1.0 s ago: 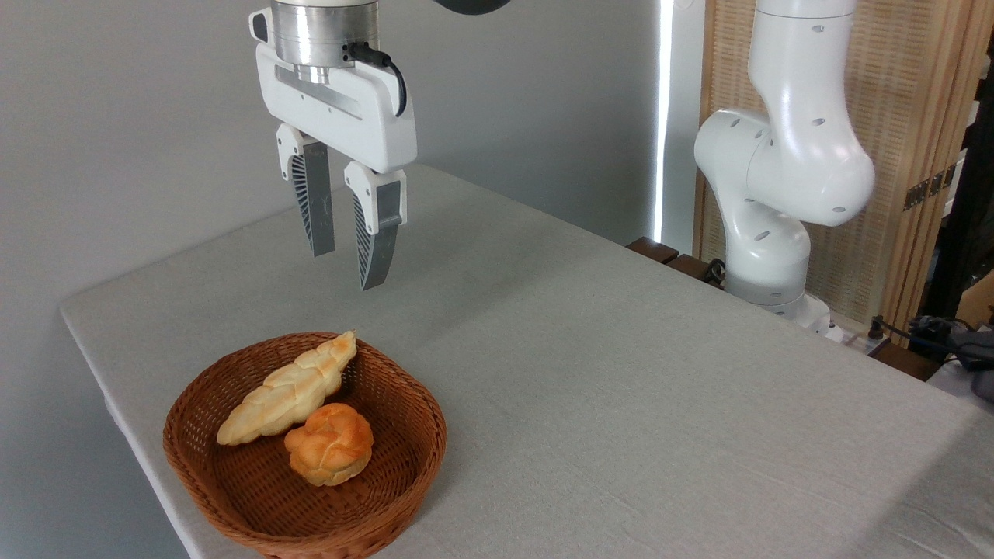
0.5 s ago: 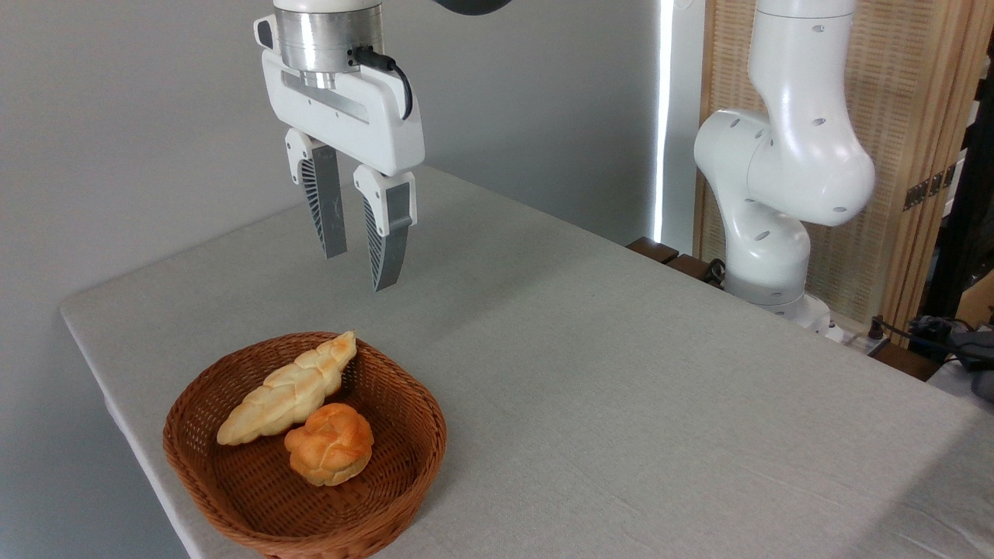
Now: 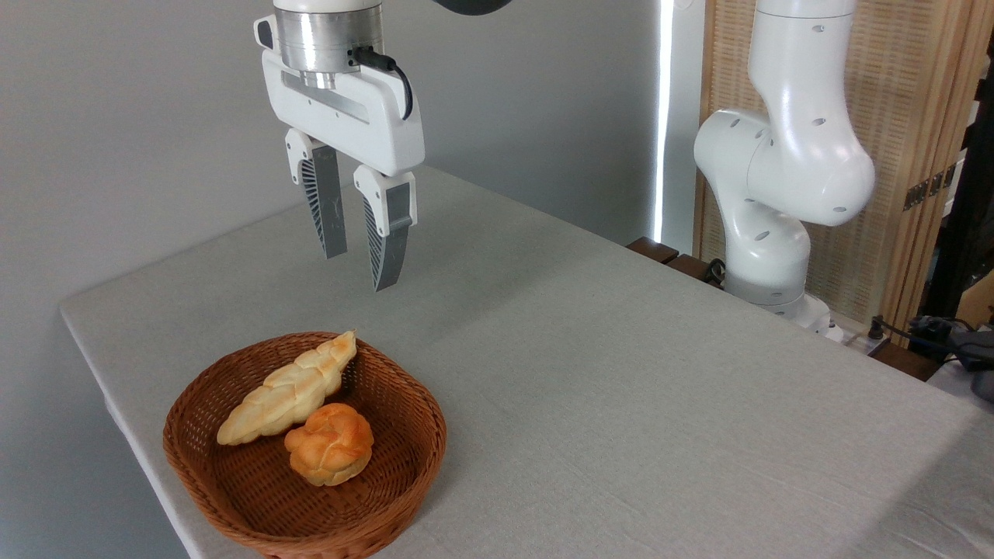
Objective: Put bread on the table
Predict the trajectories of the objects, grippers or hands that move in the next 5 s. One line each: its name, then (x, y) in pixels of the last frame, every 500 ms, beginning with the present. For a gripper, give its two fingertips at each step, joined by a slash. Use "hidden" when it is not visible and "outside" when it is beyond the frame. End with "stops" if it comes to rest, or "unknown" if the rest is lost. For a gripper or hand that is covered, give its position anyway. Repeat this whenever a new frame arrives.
robot gripper: (335, 256)/(384, 289) (335, 256)/(384, 289) (335, 256)/(384, 289) (331, 257)/(380, 290) (321, 258)/(370, 292) (297, 275)/(345, 312) (278, 331)/(325, 371) (284, 348)/(325, 388) (282, 366)/(319, 402) (280, 375)/(313, 408) (280, 376)/(312, 408)

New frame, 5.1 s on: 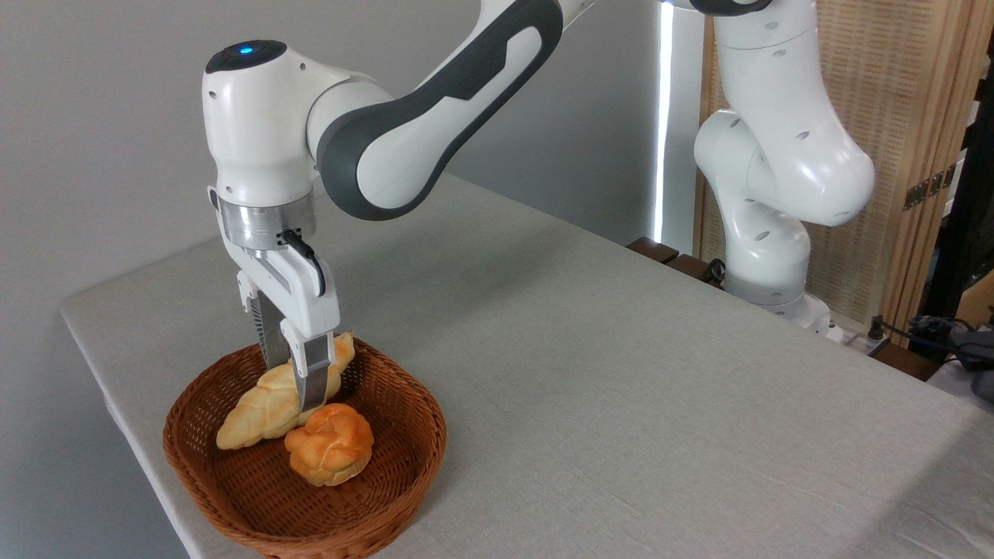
long braided bread: (286, 396) (286, 396) (285, 394) (281, 393) (273, 365) (325, 321) (395, 287) (430, 279) (432, 281) (436, 280) (441, 278)
robot gripper: (280, 376)/(312, 408) (280, 376)/(311, 407) (282, 378)/(302, 400) (276, 376)/(297, 396) (271, 347)/(290, 365) (321, 303)/(341, 320) (385, 274)/(409, 288) (418, 270)/(443, 281) (421, 272)/(446, 283) (410, 272)/(440, 287) (388, 269)/(429, 292)

